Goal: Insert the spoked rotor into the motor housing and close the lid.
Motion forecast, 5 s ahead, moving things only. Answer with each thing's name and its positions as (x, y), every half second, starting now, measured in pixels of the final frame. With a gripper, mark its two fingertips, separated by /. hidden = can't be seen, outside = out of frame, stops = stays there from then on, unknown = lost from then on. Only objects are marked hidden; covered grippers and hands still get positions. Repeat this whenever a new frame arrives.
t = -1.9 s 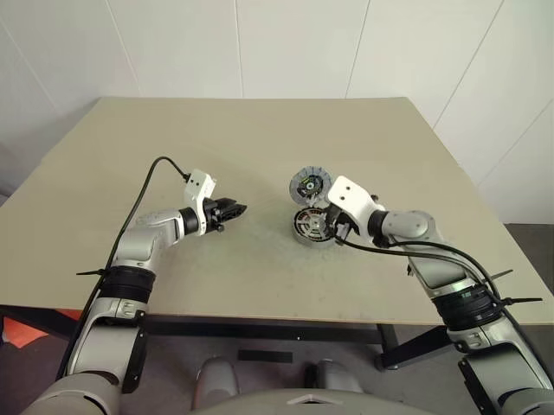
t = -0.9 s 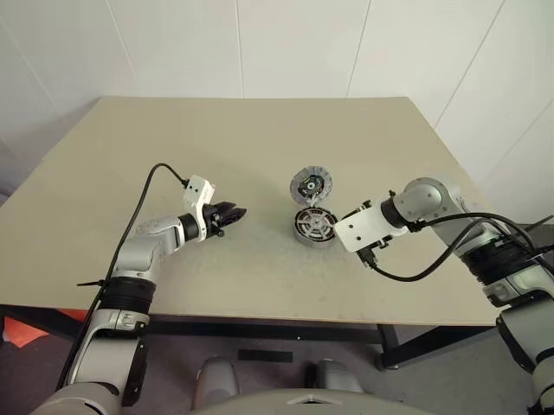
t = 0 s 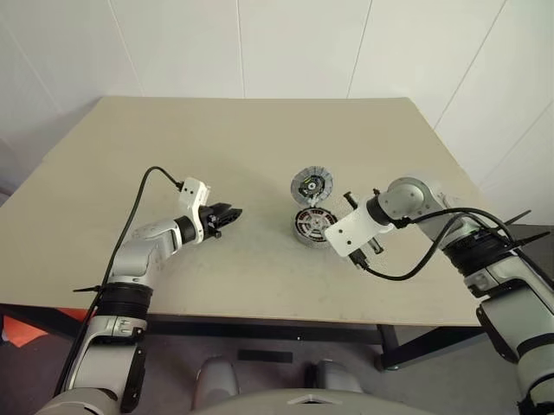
round metal motor housing: (316, 227) (315, 225) (312, 223) (303, 220) (299, 220) (297, 221) (298, 222) (296, 222) stops
grey round motor lid: (312, 186) (322, 185) (339, 191) hidden hidden (333, 206) (326, 209) (311, 214) (296, 218) stops
spoked rotor: (316, 223) (316, 221) (313, 217) (303, 215) (299, 215) (297, 217) hidden hidden hidden hidden hidden
left gripper: (242, 210)/(232, 205) (243, 210)/(233, 206) (244, 215)/(233, 211) (241, 219)/(229, 215) (239, 219)/(227, 215) (240, 216)/(228, 212) (242, 213)/(231, 209) (243, 210)/(232, 205) (244, 206)/(233, 201) stops
right gripper: (351, 246)/(334, 216) (351, 246)/(333, 215) (320, 240)/(316, 222) (294, 228)/(297, 220) (283, 196)/(289, 189) (279, 152)/(288, 145) (304, 148)/(313, 133) (299, 181)/(301, 167) (294, 214)/(289, 201) (295, 218)/(299, 204) (293, 217)/(309, 199)

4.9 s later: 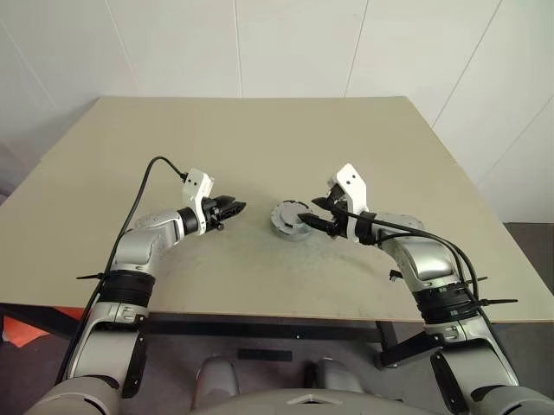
left gripper: (246, 203)/(236, 198) (245, 203)/(236, 198) (244, 203)/(233, 198) (243, 203)/(233, 198) (243, 203)/(233, 198) (243, 203)/(233, 198) (243, 203)/(233, 198) (243, 203)/(233, 198) (249, 204)/(239, 200) (258, 206)/(250, 203) (267, 208)/(261, 206)
right gripper: (297, 215)/(311, 201) (284, 223)/(303, 202) (282, 223)/(299, 204) (283, 221)/(299, 203) stops

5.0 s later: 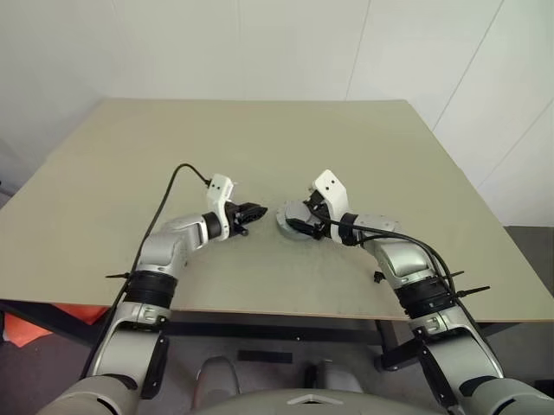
round metal motor housing: (297, 221) (298, 222) (300, 223) (300, 223) (302, 223) (298, 222) (292, 219) (289, 217) (288, 213) (287, 191) (282, 176)
grey round motor lid: (297, 217) (298, 218) (300, 218) (300, 219) (302, 219) (298, 218) (292, 215) (289, 213) (288, 209) (287, 187) (282, 171)
left gripper: (267, 208)/(261, 206) (286, 208)/(279, 206) (294, 211)/(287, 208) (299, 212)/(291, 208) (301, 213)/(292, 209) (298, 212)/(290, 210) (294, 208)/(287, 207) (292, 204)/(285, 204) (276, 191)/(269, 192) (258, 185)/(251, 189) (258, 185)/(252, 194)
right gripper: (286, 220)/(303, 201) (287, 222)/(306, 202) (290, 224)/(309, 203) (295, 212)/(315, 192) (320, 209)/(331, 209) (308, 210)/(319, 222) (294, 208)/(306, 223) (291, 206)/(301, 221) (291, 200)/(300, 216) (293, 178)/(298, 195) (290, 162)/(293, 181)

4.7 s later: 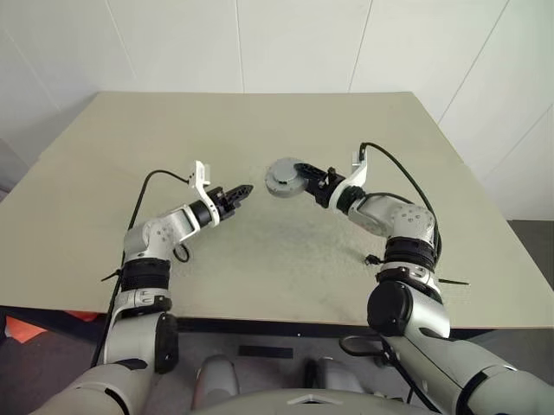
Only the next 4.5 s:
round metal motor housing: (287, 178) (279, 174) (269, 175) (269, 172) (272, 170) (230, 176) (189, 182) (156, 185) (154, 190) (153, 191)
grey round motor lid: (287, 174) (279, 169) (269, 170) (269, 168) (272, 166) (230, 172) (187, 178) (154, 182) (153, 186) hidden
left gripper: (254, 186)/(247, 192) (262, 184)/(255, 196) (263, 165)/(259, 193) (268, 162)/(262, 182) (270, 160)/(263, 181) (228, 166)/(226, 185) (186, 172)/(189, 189) (151, 174)/(158, 192) (89, 144)/(95, 172) (255, 170)/(230, 154)
right gripper: (293, 165)/(297, 183) (288, 159)/(291, 179) (277, 160)/(281, 180) (277, 156)/(281, 177) (278, 155)/(282, 176) (282, 156)/(290, 176) (285, 158)/(297, 177) (287, 161)/(301, 178) (289, 162)/(302, 174) (321, 188)/(343, 172)

